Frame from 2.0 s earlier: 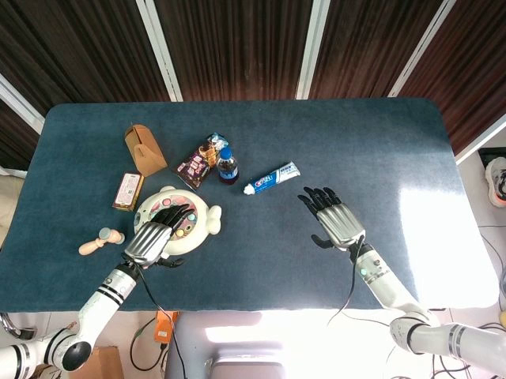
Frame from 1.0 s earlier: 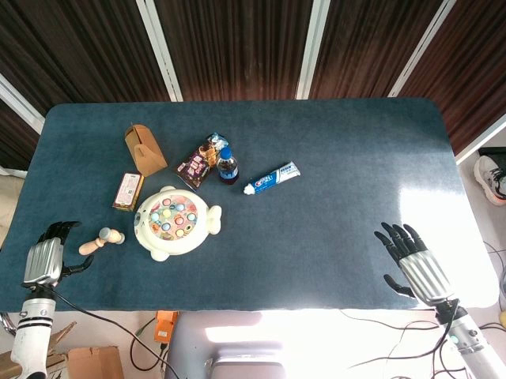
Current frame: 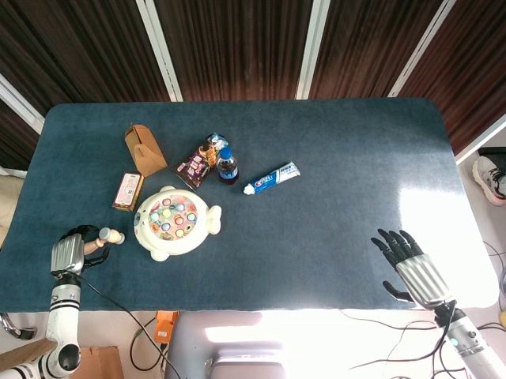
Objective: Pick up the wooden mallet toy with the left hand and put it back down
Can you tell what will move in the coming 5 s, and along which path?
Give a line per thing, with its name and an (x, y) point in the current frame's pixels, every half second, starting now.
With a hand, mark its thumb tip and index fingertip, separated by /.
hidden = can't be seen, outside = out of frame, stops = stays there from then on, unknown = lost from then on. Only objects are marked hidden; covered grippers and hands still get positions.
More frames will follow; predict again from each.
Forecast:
wooden toy mallet: (103, 241) (103, 241) (103, 241) (103, 241) (104, 240) (104, 238) (104, 232) (108, 224) (128, 212) (148, 208) (149, 211)
left robot hand: (108, 248)/(99, 230) (108, 248)/(102, 229) (108, 244)/(102, 230) (109, 244)/(102, 232) (110, 243)/(103, 232) (108, 241)/(102, 229) (108, 235)/(101, 223) (113, 226)/(105, 213) (132, 216)/(127, 203) (151, 212)/(146, 200) (153, 215)/(149, 202)

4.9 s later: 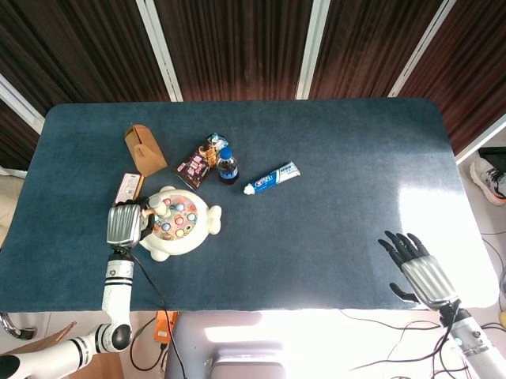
wooden toy mallet: (149, 210) (149, 212) (151, 208) (168, 200) (170, 201) (169, 203) (170, 205) (122, 212) (104, 238) (108, 245) (108, 248)
left robot hand: (153, 215)/(149, 202) (153, 217)/(149, 204) (153, 213)/(150, 201) (171, 204)/(167, 191) (173, 205)/(170, 192) (172, 207)/(169, 194) (172, 207)/(169, 194) (126, 216)/(119, 204) (108, 242)/(101, 230) (112, 248)/(106, 235) (113, 251)/(108, 236)

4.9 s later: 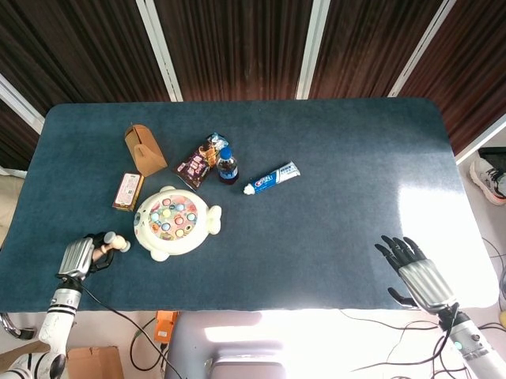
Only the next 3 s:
left robot hand: (112, 250)/(107, 236) (114, 253)/(111, 238) (114, 253)/(112, 238) (115, 253)/(113, 237) (116, 254)/(114, 235) (108, 258)/(106, 229) (82, 286)/(75, 241)
right robot hand: (389, 288)/(375, 245) (389, 288)/(376, 245) (389, 288)/(376, 245) (390, 288)/(376, 245) (391, 289)/(377, 245) (392, 289)/(379, 245) (410, 287)/(405, 241)

